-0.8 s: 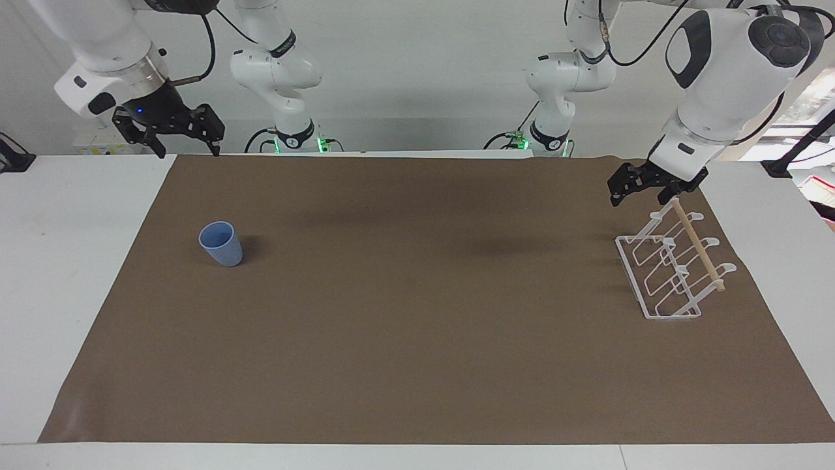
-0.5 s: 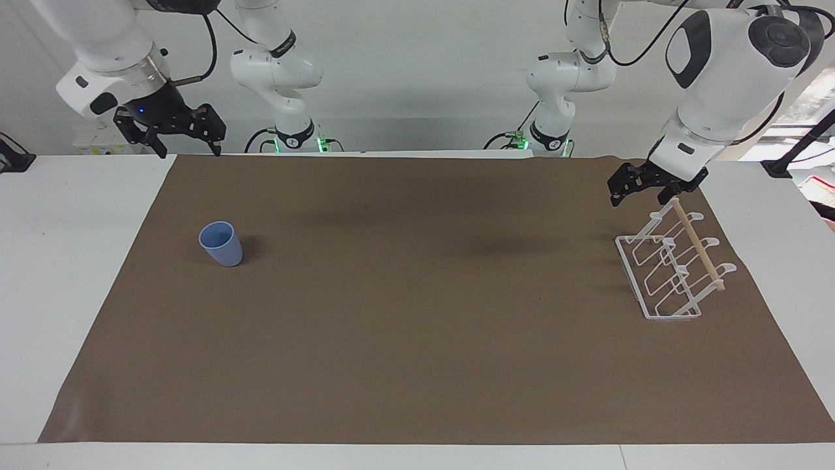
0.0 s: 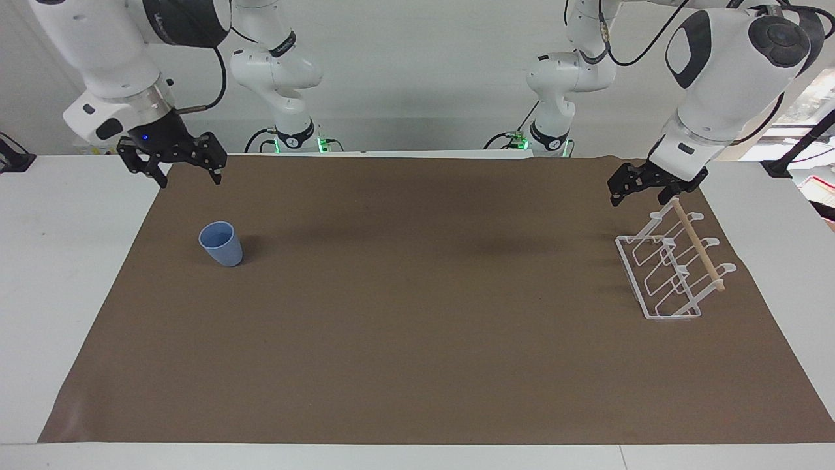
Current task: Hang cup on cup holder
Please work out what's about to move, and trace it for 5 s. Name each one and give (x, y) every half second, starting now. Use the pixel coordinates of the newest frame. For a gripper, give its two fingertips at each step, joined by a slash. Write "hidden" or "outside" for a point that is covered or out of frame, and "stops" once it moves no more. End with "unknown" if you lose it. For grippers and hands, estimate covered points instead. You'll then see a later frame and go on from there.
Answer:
blue cup: (222, 244) (222, 244) (222, 244) (222, 244) (224, 244) (264, 218) (376, 195) (452, 182) (476, 171) (487, 169) (487, 168)
robot's left gripper: (616, 202)/(660, 200) (616, 202)/(659, 200) (614, 203)/(657, 201) (612, 205)/(654, 200) (612, 206)/(652, 198) (614, 209)/(650, 194) (607, 217)/(625, 192) (577, 215)/(575, 181) (534, 209)/(530, 173) (504, 198)/(503, 163) (497, 194)/(497, 168)
robot's right gripper: (167, 184)/(217, 181) (166, 235)/(207, 225) (176, 248)/(212, 236) (194, 251)/(216, 244) (207, 248)/(209, 248) (242, 227)/(244, 226) (357, 205)/(359, 204) (436, 189)/(438, 188) (461, 176)/(462, 175) (473, 174)/(474, 173) (473, 175)/(474, 175)

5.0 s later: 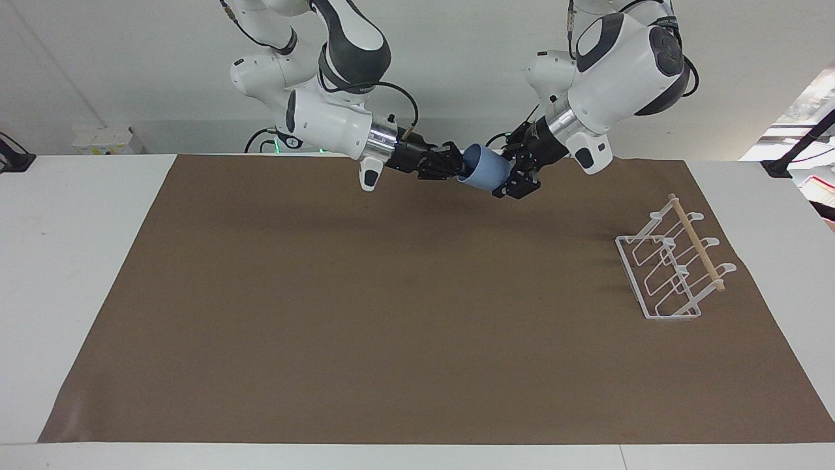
blue cup: (487, 168) (509, 185) (589, 216) (639, 233) (669, 251) (690, 253) (672, 272) (669, 277) stops
robot's left gripper: (497, 194)/(497, 168) (524, 208)/(521, 182) (609, 233)/(605, 207) (660, 243)/(656, 214) (692, 267)/(683, 237) (714, 264)/(702, 235) (705, 277)/(693, 241) (704, 282)/(692, 243) (711, 256)/(715, 214) (691, 219)/(723, 190) (650, 211)/(691, 204)
robot's right gripper: (473, 175)/(474, 175) (451, 187)/(464, 178) (343, 206)/(378, 192) (197, 172)/(242, 169) (160, 161)/(211, 162) (163, 160)/(215, 161) stops

